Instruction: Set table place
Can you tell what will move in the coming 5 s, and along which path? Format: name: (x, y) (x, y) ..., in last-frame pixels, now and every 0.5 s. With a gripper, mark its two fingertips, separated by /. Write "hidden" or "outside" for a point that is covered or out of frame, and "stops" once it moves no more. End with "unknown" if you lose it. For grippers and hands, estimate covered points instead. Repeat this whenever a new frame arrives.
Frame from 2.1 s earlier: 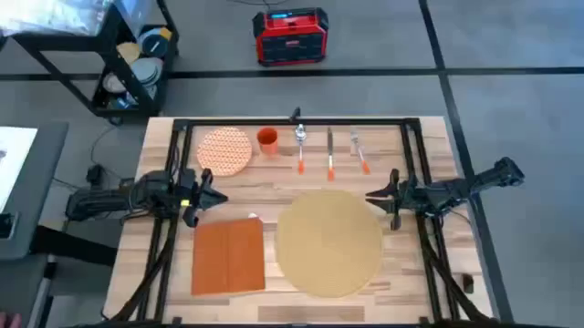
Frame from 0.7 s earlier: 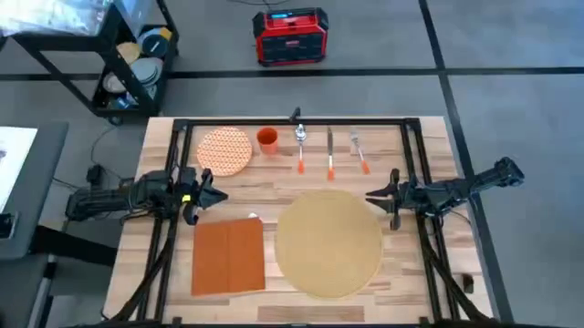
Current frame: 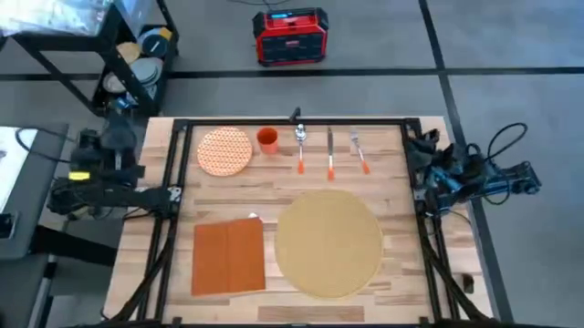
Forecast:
orange cloth napkin: (228, 257) (228, 257) (228, 257) (228, 257) (228, 257) (228, 257) (228, 257) (228, 257) (230, 258) (236, 256) (242, 251)
left gripper: (119, 111)/(115, 111) (189, 164)/(189, 159) (193, 180)/(194, 174) (197, 196)/(200, 190) (201, 211)/(205, 205) (199, 219)/(206, 213) (198, 227)/(206, 221) (199, 232)/(205, 227) (207, 231)/(209, 228) (223, 226)/(224, 223) (240, 220)/(241, 217)
right gripper: (434, 130)/(438, 133) (381, 154)/(381, 158) (377, 157)/(377, 161) (374, 161)/(374, 164) stops

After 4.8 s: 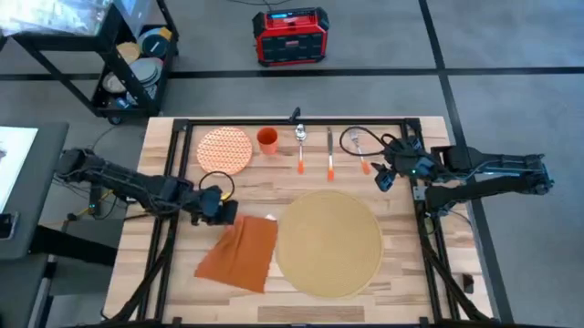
orange cloth napkin: (241, 252) (245, 250) (252, 250) (256, 250) (261, 242) (266, 235) (266, 233) stops
left gripper: (235, 220)/(235, 217) (248, 220)/(249, 218) (265, 222)/(266, 220) (271, 221)/(272, 218) (275, 212)/(276, 210) (281, 208)/(282, 206) (275, 210)/(277, 206) (264, 213)/(268, 207) (254, 216)/(260, 208) (253, 220)/(258, 213) (264, 224)/(268, 220)

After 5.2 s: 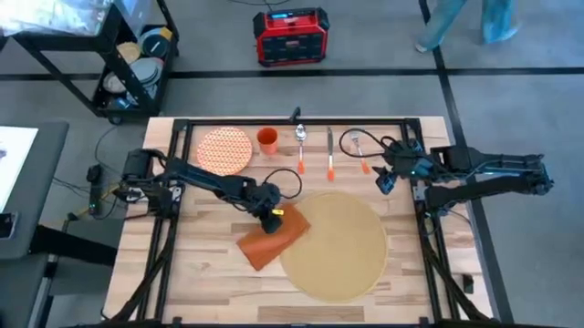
orange cloth napkin: (273, 236) (257, 242) (247, 240) (243, 232) (243, 235) (269, 228) (257, 262) (249, 292) (259, 299) stops
left gripper: (270, 226)/(273, 222) (260, 229)/(263, 226) (252, 228)/(255, 225) (247, 222)/(249, 219) (244, 221)/(245, 219) (266, 220)/(268, 217) (265, 261)/(266, 258) (259, 286)/(260, 283) (255, 276)/(256, 272) (249, 281)/(253, 276) (249, 284)/(255, 279)
right gripper: (372, 167)/(372, 169) (371, 166)/(371, 169) (371, 166)/(371, 169) (371, 166)/(371, 169) (371, 166)/(371, 169) (371, 166)/(371, 169) (371, 168)/(371, 171) (369, 172)/(369, 174) (360, 184)/(360, 187) (340, 223)/(341, 226) (342, 241)/(343, 243)

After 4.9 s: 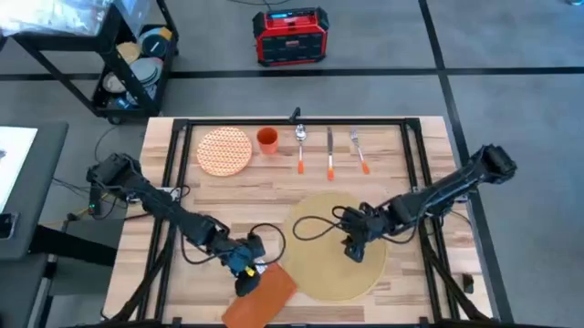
orange cloth napkin: (259, 299) (259, 299) (255, 297) (245, 262) (237, 233) stops
left gripper: (246, 282)/(253, 278) (257, 289)/(264, 284) (259, 284)/(262, 282) (255, 254)/(258, 251) (254, 229)/(256, 226) (249, 232)/(254, 231) (245, 235)/(251, 237) (242, 234)/(250, 238) (246, 238)/(255, 243) stops

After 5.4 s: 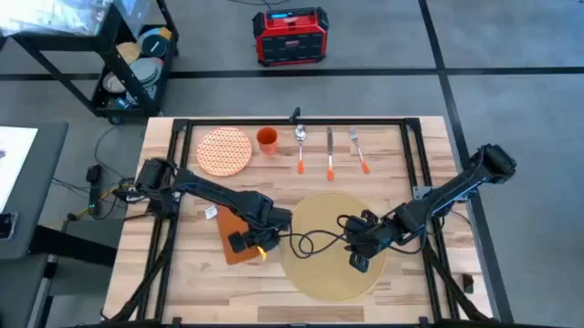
orange cloth napkin: (237, 233) (244, 233) (253, 232) (260, 211) (265, 183) (266, 157) (256, 190) (261, 205) (265, 190) (261, 203) (269, 200)
left gripper: (249, 239)/(255, 244) (258, 237)/(261, 239) (266, 232)/(269, 234) (269, 208)/(271, 208) (269, 178)/(270, 175) (261, 156)/(262, 153) (257, 195)/(258, 192) (255, 200)/(256, 198) (257, 186)/(258, 183) (254, 208)/(255, 206) (258, 197)/(258, 194)

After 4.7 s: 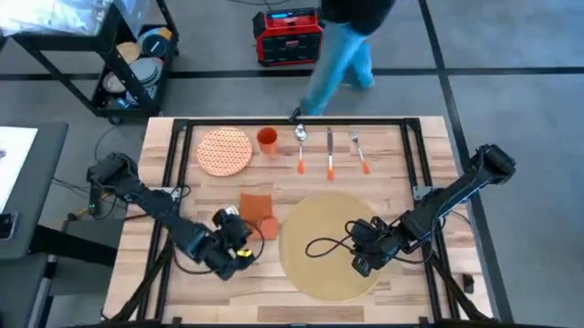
orange cloth napkin: (256, 219) (279, 186) (247, 199) (245, 239) (238, 252) (234, 263) (232, 273) (230, 276) (224, 272) (206, 260) (204, 257)
left gripper: (251, 232)/(251, 230) (264, 169)/(264, 166) (261, 207)/(261, 204) (243, 255)/(242, 252) (232, 267)/(231, 264) (228, 276)/(227, 272) (226, 285)/(223, 278) (220, 279)/(216, 267) (210, 267)/(207, 256) (199, 256)/(196, 245) (204, 248)/(199, 237)
right gripper: (349, 251)/(350, 253) (348, 249)/(349, 251) (352, 254)/(353, 257) (350, 252)/(351, 255) (349, 252)/(349, 255) (349, 253)/(349, 256) (349, 253)/(349, 256) (349, 253)/(349, 256) (348, 251)/(349, 254) (345, 249)/(346, 251) (343, 238)/(344, 241)

